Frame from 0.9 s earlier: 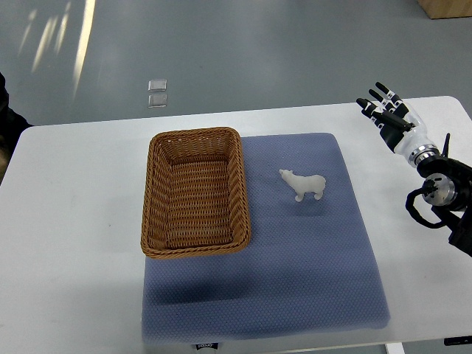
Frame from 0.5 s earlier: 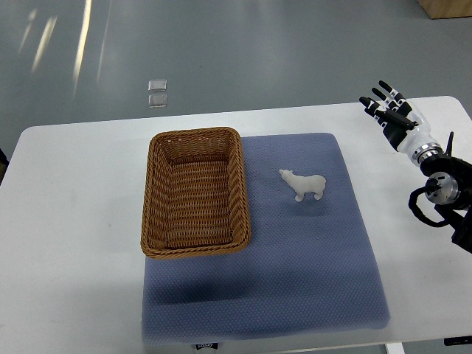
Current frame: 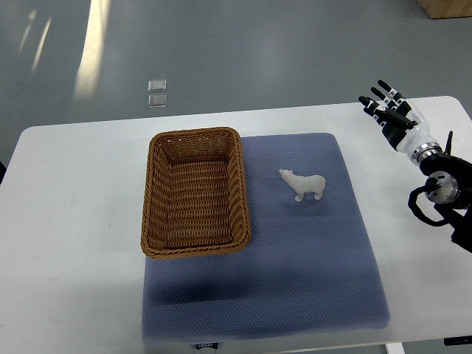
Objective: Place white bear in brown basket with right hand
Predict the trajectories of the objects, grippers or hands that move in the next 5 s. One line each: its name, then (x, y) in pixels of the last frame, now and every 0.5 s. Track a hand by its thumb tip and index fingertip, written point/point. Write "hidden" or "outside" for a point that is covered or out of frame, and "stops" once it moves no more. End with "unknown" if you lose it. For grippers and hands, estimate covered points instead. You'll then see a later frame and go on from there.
white toy bear: (304, 184) (304, 184) (304, 184) (304, 184) (304, 184) (304, 184) (304, 184) (304, 184) (304, 184) (304, 177) (271, 136)
right robot hand: (364, 109)/(360, 98) (350, 109)/(348, 100) (344, 111)/(344, 101) (335, 117)/(337, 106) (324, 133)/(327, 116) (316, 161)/(316, 132) (315, 186)/(308, 152) (314, 195)/(303, 166) (310, 196)/(303, 175) (307, 186)/(303, 168) (275, 146)/(269, 128)

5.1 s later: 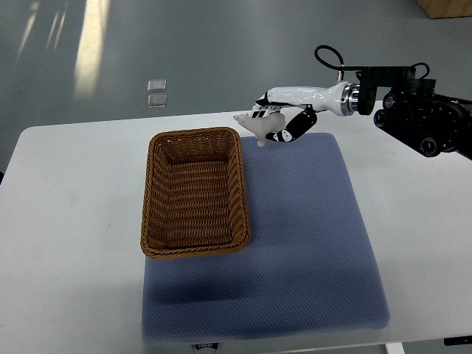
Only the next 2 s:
white toy bear: (263, 126) (214, 153) (194, 179) (186, 183) (179, 181)
right robot hand: (266, 136)/(260, 117) (221, 162)/(210, 144) (217, 176)/(189, 151) (242, 148)/(230, 122) (272, 111)/(286, 86)

